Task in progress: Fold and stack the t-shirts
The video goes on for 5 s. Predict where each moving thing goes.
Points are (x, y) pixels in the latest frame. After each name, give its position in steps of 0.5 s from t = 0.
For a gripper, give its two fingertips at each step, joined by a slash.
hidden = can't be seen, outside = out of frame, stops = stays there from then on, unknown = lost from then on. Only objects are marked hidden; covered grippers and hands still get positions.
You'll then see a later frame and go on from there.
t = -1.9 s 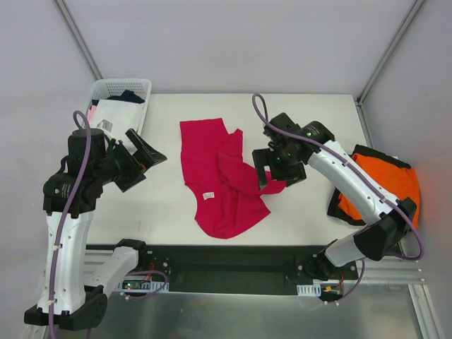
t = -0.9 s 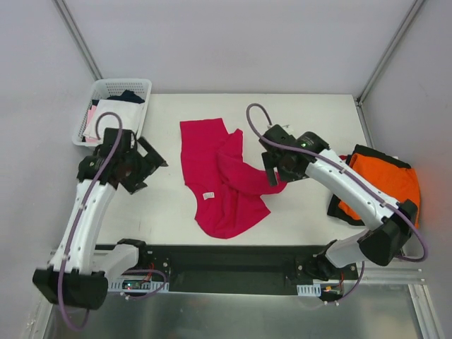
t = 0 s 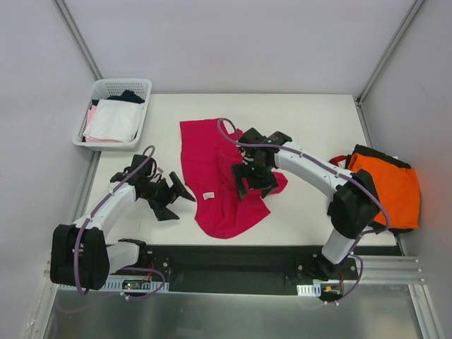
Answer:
crimson t-shirt: (225, 179) (225, 179) (225, 179) (225, 179) (224, 180) (216, 185) (209, 190) (208, 191) (208, 191) (215, 188) (225, 185)
robot's left gripper: (179, 216)/(194, 199) (202, 203)/(213, 198) (185, 217)/(199, 213) (190, 224)/(204, 221) (209, 209)/(210, 209) (178, 209)/(179, 209) (162, 226)/(186, 219) (178, 216)/(197, 209) (180, 214)/(199, 207) (186, 210)/(205, 206) (192, 206)/(211, 202)
robot's right gripper: (241, 201)/(262, 197) (237, 205)/(257, 201) (248, 213)/(270, 209) (248, 214)/(269, 209) (249, 215)/(270, 209) (248, 213)/(269, 207) (243, 215)/(266, 207) (229, 188)/(249, 182) (222, 189)/(232, 187) (229, 188)/(229, 188) (275, 160)/(275, 160)

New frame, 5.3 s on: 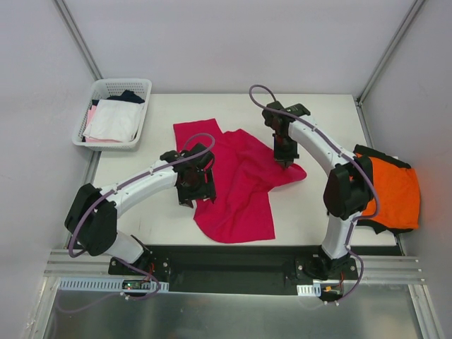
crimson t-shirt: (232, 182) (234, 182) (245, 179) (253, 178) (252, 179) (248, 183) (241, 188) (234, 191) (234, 191) (234, 191) (237, 186)
robot's left gripper: (194, 205)/(213, 201) (216, 188)/(216, 188) (207, 200)/(207, 199) (197, 201)/(198, 200) (248, 187)/(249, 187) (230, 218)/(231, 218) (203, 227)/(203, 227) (210, 201)/(211, 201) (214, 209)/(214, 209) (209, 212)/(210, 211) (206, 214)/(207, 214)
robot's right gripper: (287, 167)/(287, 167) (284, 167)/(284, 167) (297, 154)/(297, 154) (291, 160)/(312, 169) (283, 175)/(286, 176) (269, 193)/(270, 194) (270, 191)/(271, 191) (269, 157)/(284, 162) (266, 160)/(277, 165) (270, 155)/(279, 161) (261, 154)/(268, 161)

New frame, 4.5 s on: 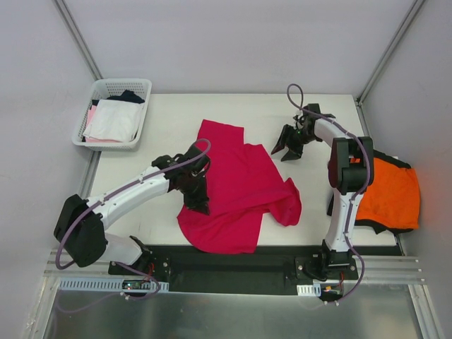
crimson t-shirt: (234, 191) (237, 186) (241, 182) (243, 179) (242, 179) (242, 179) (242, 179) (237, 179) (212, 182) (206, 185) (210, 186)
robot's left gripper: (209, 213)/(210, 213) (207, 212)/(208, 212) (221, 187)/(222, 187) (217, 186)/(217, 186) (213, 182)/(214, 182) (217, 182)/(218, 182) (215, 185)/(215, 185) (214, 185)/(215, 184) (217, 183)/(218, 183) (200, 173)/(201, 173) (198, 168)/(199, 167)
robot's right gripper: (272, 154)/(281, 160) (259, 156)/(266, 162) (265, 156)/(265, 156) (265, 129)/(266, 129) (265, 159)/(280, 169) (290, 171)/(306, 182) (290, 163)/(304, 174) (292, 169)/(292, 169) (242, 162)/(242, 162) (239, 200)/(239, 200) (243, 198)/(265, 196)

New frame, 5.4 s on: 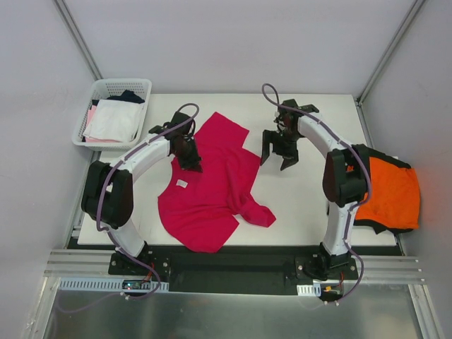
crimson t-shirt: (210, 186) (210, 186) (222, 181) (233, 174) (239, 169) stops
robot's right gripper: (261, 165)/(280, 169) (248, 158)/(262, 166) (246, 164)/(246, 164) (271, 122)/(271, 122) (268, 151)/(281, 159) (286, 174)/(301, 182) (299, 178)/(306, 184) (298, 174)/(304, 180) (296, 177)/(301, 182) (291, 180)/(292, 181) (293, 177)/(293, 177)

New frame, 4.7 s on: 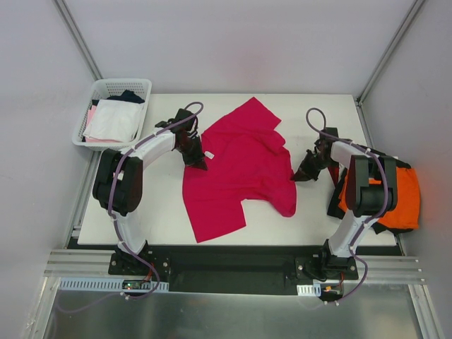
crimson t-shirt: (239, 169) (243, 168) (251, 168) (261, 171) (266, 175) (267, 175) (264, 174) (244, 166) (230, 161) stops
robot's left gripper: (207, 168)/(207, 168) (208, 168)/(208, 168) (210, 167)/(210, 167) (215, 166)/(216, 166) (216, 165)/(216, 165) (241, 144)/(242, 143) (250, 159)/(251, 159) (220, 153)/(221, 153) (208, 151)/(209, 151) (222, 145)/(226, 143) (217, 166)/(220, 165)
robot's right gripper: (292, 180)/(292, 180) (297, 165)/(297, 165) (304, 156)/(304, 156) (319, 161)/(319, 161) (310, 177)/(326, 185) (307, 169)/(307, 169) (289, 175)/(289, 175) (281, 174)/(281, 174) (277, 172)/(283, 174) (296, 163)/(303, 166) (292, 166)/(296, 169)

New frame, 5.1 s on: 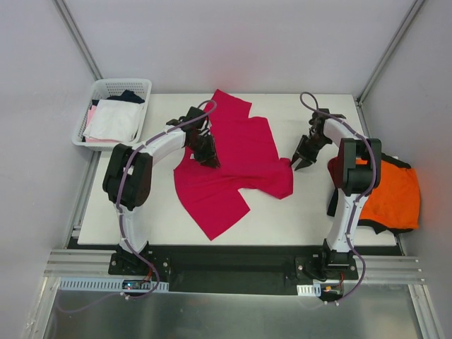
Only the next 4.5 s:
crimson t-shirt: (229, 162) (229, 162) (229, 162) (229, 162) (232, 161) (242, 164) (247, 166) (249, 167) (249, 167) (235, 167)
robot's left gripper: (217, 166)/(220, 165) (217, 166)/(220, 165) (217, 167)/(220, 166) (218, 169)/(221, 168) (220, 164)/(223, 163) (222, 166)/(224, 165) (222, 166)/(224, 165) (223, 162)/(226, 161) (238, 148)/(239, 148) (226, 153)/(227, 153)
robot's right gripper: (291, 166)/(295, 169) (285, 154)/(295, 161) (284, 156)/(290, 160) (287, 157)/(287, 157) (297, 141)/(297, 141) (308, 141)/(308, 141) (306, 158)/(306, 158) (301, 169)/(318, 178) (284, 141)/(295, 148) (274, 150)/(287, 157)

